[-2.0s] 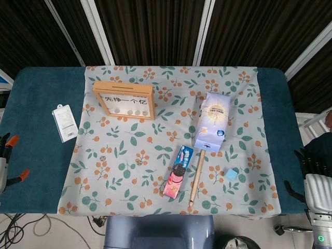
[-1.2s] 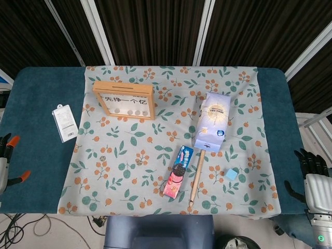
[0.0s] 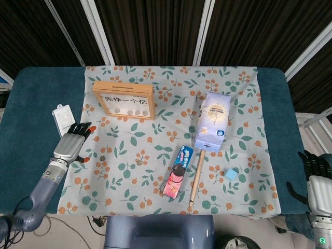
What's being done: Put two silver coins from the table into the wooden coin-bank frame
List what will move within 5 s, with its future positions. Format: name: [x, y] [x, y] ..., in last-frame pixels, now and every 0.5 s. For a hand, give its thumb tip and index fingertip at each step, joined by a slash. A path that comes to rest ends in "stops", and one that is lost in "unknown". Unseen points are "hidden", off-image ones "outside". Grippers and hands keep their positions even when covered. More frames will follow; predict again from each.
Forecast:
left robot hand: [89, 159]/[95, 128] [96, 161]/[105, 131] [98, 162]/[109, 133] [99, 162]/[110, 133] [99, 162]/[111, 133] [101, 161]/[112, 134] [102, 160]/[112, 136] [103, 158]/[110, 141] [105, 157]/[109, 147] [105, 156]/[107, 153] [105, 156]/[106, 153]

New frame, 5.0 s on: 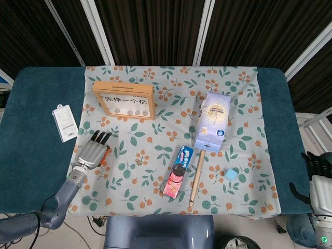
silver coin: [105, 155] [105, 155] [91, 132] [91, 107] [100, 88] [111, 85] [119, 86] [123, 87] [124, 88] stops
left robot hand: [105, 156]/[106, 153] [104, 156]/[106, 153] [91, 134]/[92, 131] [90, 108]/[91, 105] [100, 89]/[101, 87] [110, 85]/[111, 83] [119, 86]/[120, 84] [122, 87]/[124, 85] [124, 88]/[125, 85] stops
right robot hand: [290, 183]/[302, 153] [290, 183]/[302, 154] [292, 183]/[303, 153] [292, 183]/[304, 153] [293, 183]/[307, 154] [296, 182]/[311, 153] [297, 182]/[312, 153] stops

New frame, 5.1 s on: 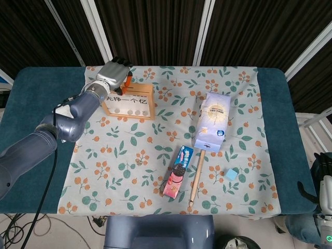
silver coin: [126, 88] [132, 112] stops
left robot hand: [126, 88]/[127, 86] [126, 86]/[129, 81] [125, 93]/[129, 82] [119, 139]/[126, 123] [138, 165]/[150, 148] [143, 168]/[156, 151] [139, 167]/[152, 150] [138, 165]/[150, 148] [138, 165]/[151, 148] [139, 164]/[151, 148] [140, 164]/[149, 153]
right robot hand: [299, 182]/[315, 154] [300, 182]/[316, 154] [301, 182]/[318, 154] [302, 182]/[319, 154] [302, 182]/[320, 155] [304, 183]/[322, 155] stops

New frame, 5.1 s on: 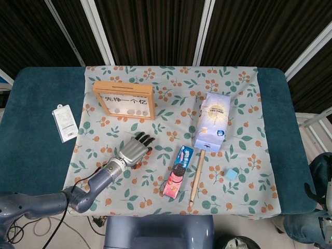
silver coin: [139, 162] [140, 162] [140, 161] [140, 161] [140, 157] [138, 138] [126, 102] [120, 83] [120, 85] [123, 87] [125, 87]
left robot hand: [140, 164]/[148, 154] [140, 164]/[143, 158] [140, 164]/[142, 159] [139, 162]/[142, 159] [140, 158]/[142, 155] [138, 139]/[139, 137] [126, 103]/[127, 100] [119, 84]/[120, 82] [120, 86]/[121, 83] [123, 88]/[124, 85] [124, 88]/[125, 85]

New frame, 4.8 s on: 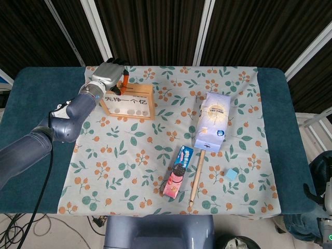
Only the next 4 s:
silver coin: [125, 87] [126, 87] [126, 87] [126, 87] [129, 93] [141, 113] stops
left robot hand: [124, 88]/[125, 86] [125, 87]/[126, 85] [125, 87]/[127, 85] [126, 87]/[127, 85] [126, 87]/[128, 83] [123, 85]/[126, 76] [82, 108]/[86, 88] [45, 150]/[45, 125] [46, 165]/[43, 137]
right robot hand: [305, 184]/[323, 156] [306, 184]/[324, 156] [306, 184]/[324, 156] [306, 184]/[324, 156] [306, 184]/[324, 156] [306, 184]/[324, 156] [301, 181]/[317, 153] [292, 179]/[304, 149] [287, 179]/[295, 149]

